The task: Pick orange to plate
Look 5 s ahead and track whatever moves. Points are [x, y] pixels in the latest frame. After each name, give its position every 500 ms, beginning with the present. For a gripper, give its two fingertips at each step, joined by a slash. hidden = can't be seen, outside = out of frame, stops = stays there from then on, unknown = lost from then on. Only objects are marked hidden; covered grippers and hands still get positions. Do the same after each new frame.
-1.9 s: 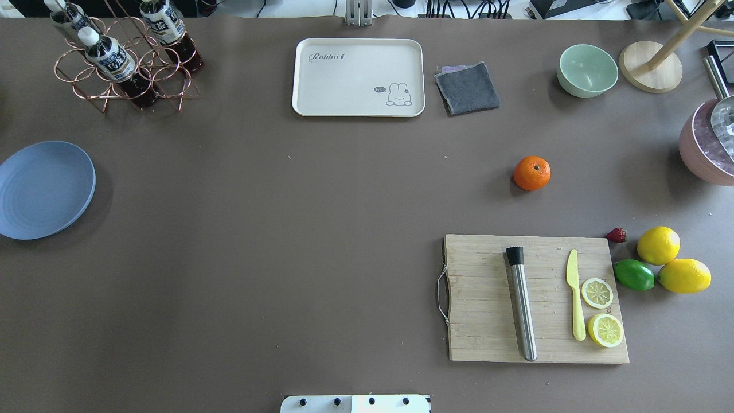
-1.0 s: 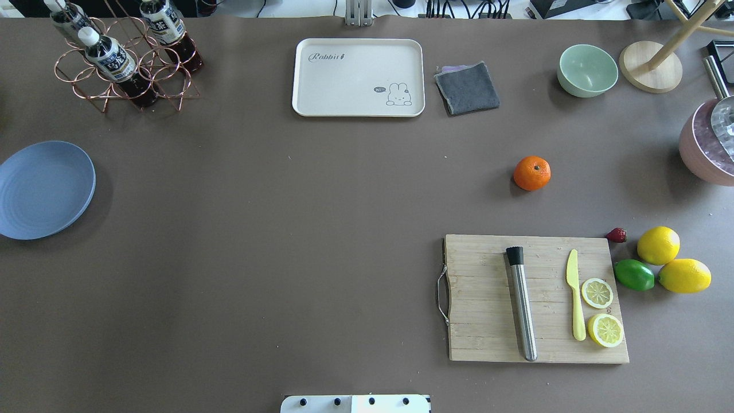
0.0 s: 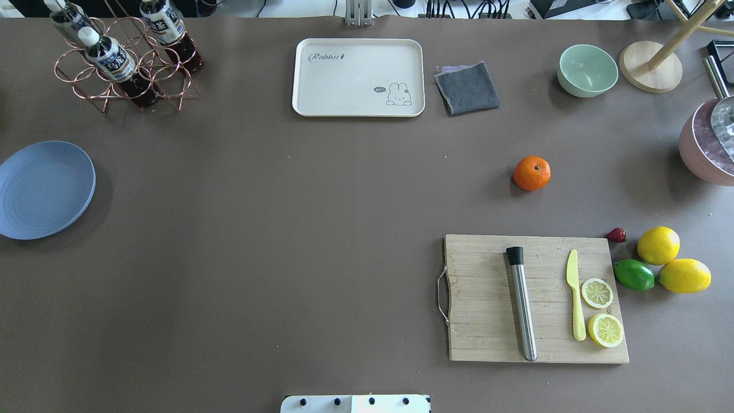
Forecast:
robot's left gripper: outside outside outside outside outside outside outside outside outside outside/[8, 202] outside/[13, 210]

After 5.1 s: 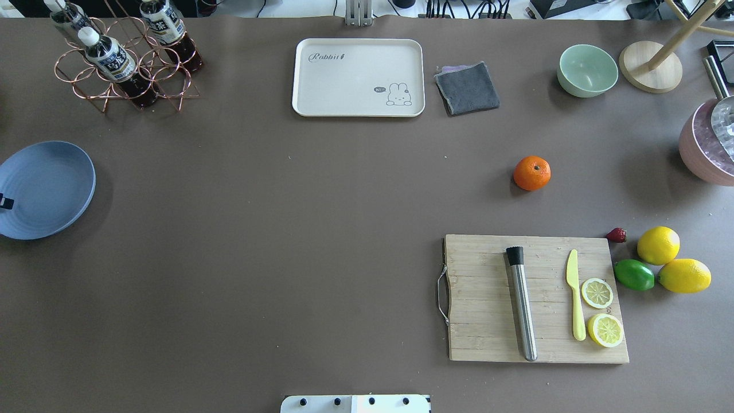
blue plate: [40, 190] [43, 200] [47, 177] [50, 150] [149, 154] [253, 160] [316, 182] [329, 198] [342, 213] [351, 223] [351, 223]
orange: [532, 173] [532, 173] [532, 173] [532, 173] [532, 173] [532, 173] [532, 173] [531, 174] [530, 174] [521, 169] [468, 175]
robot's left gripper: outside/[12, 211] [0, 210]/[6, 210] outside outside [73, 164]/[75, 163] [201, 180]/[203, 178] [276, 218]/[278, 217] [296, 242]/[298, 241] [268, 224]/[298, 205] [238, 194]/[273, 172] [142, 157]/[181, 144]
robot's right gripper: outside outside outside [685, 97]/[731, 98] [603, 115]/[646, 116] [549, 135]/[589, 133] [525, 152]/[565, 149] [518, 163]/[557, 160] [515, 173]/[554, 170] [504, 172]/[536, 172] [458, 162]/[490, 162]

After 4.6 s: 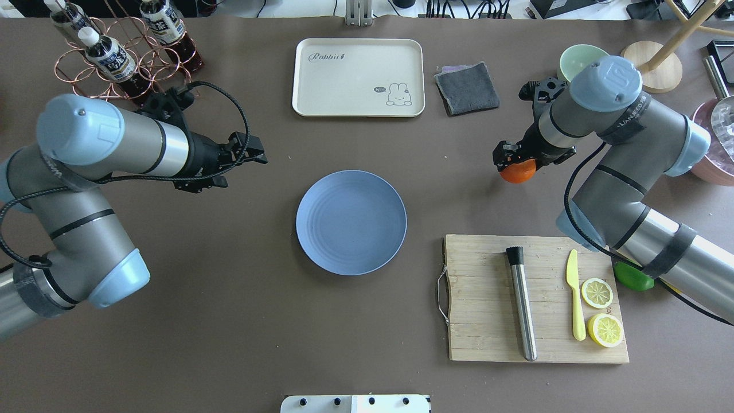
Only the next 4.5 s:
orange: [517, 166] [457, 177] [401, 193] [364, 213] [359, 217] stops
robot's left gripper: [228, 187]/[264, 165] [117, 151]/[157, 140] outside/[30, 129] outside outside outside outside outside outside outside
robot's right gripper: [500, 168]/[531, 168] [444, 164]/[477, 165] [382, 194]/[416, 195] [343, 215]/[377, 214] [339, 217]/[373, 216] [340, 192]/[387, 194] [478, 143]/[528, 142] [673, 119]/[720, 108] outside outside

